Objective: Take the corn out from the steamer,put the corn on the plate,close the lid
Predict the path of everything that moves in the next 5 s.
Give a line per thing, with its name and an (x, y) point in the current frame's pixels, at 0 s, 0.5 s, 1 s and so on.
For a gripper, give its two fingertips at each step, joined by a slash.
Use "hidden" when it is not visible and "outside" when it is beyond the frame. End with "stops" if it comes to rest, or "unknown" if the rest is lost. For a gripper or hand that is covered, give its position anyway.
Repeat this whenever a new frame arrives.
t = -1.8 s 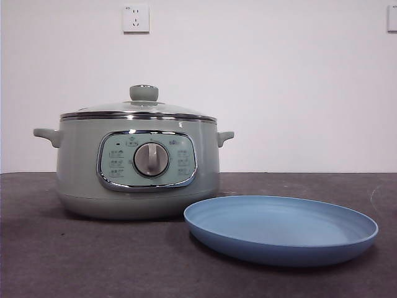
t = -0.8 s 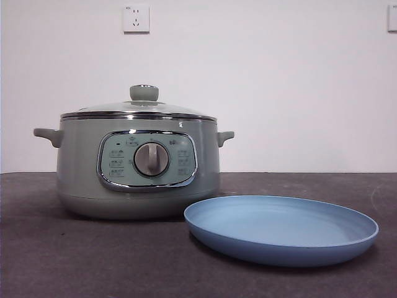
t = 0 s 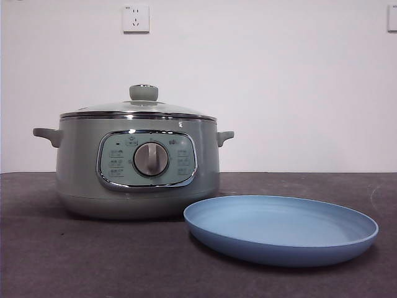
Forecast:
glass lid with knob: (138, 107) (138, 107) (138, 107) (138, 107) (138, 107) (135, 99) (122, 66) (100, 14) hidden hidden hidden
left gripper: outside (89, 42)/(126, 11) (123, 70)/(162, 55) (129, 101)/(167, 95) (138, 101)/(162, 99) (133, 90)/(158, 88) (130, 83)/(156, 81) outside outside outside outside
right gripper: outside outside outside outside outside outside outside (247, 6)/(290, 30) (167, 38)/(217, 72) (119, 100)/(171, 118) (117, 154)/(160, 165)

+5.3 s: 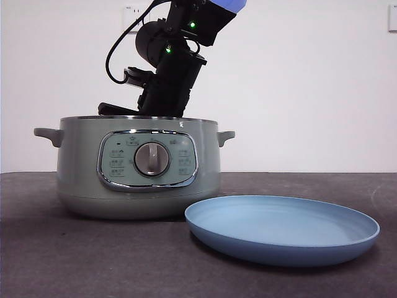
glass lid with knob: hidden hidden hidden hidden (65, 1) (89, 23) (117, 59) (138, 94) (138, 101) (137, 104) (138, 106)
yellow corn cob: hidden hidden (303, 151) (293, 192) (287, 219) stops
left gripper: outside outside outside outside outside (104, 22)/(134, 19) (116, 45)/(144, 42) (136, 83)/(160, 80) (137, 93)/(161, 90) (136, 98)/(161, 95) (138, 101)/(163, 98)
right gripper: (129, 165)/(153, 169) outside (267, 149)/(299, 145) (258, 188)/(289, 183) (244, 172)/(293, 182) (269, 64)/(333, 97) outside outside outside outside outside

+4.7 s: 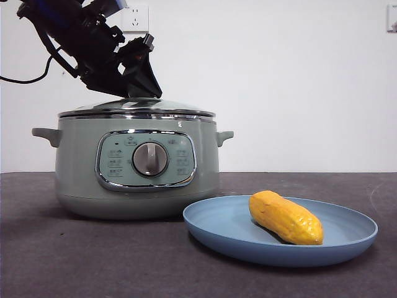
left gripper: (136, 99)/(161, 96) (139, 101)/(163, 99) (137, 101)/(165, 97) (125, 83)/(164, 74) (101, 22)/(141, 4) outside outside outside outside outside outside
right gripper: outside outside outside outside outside outside (362, 6)/(386, 36) (373, 20)/(380, 26) stops

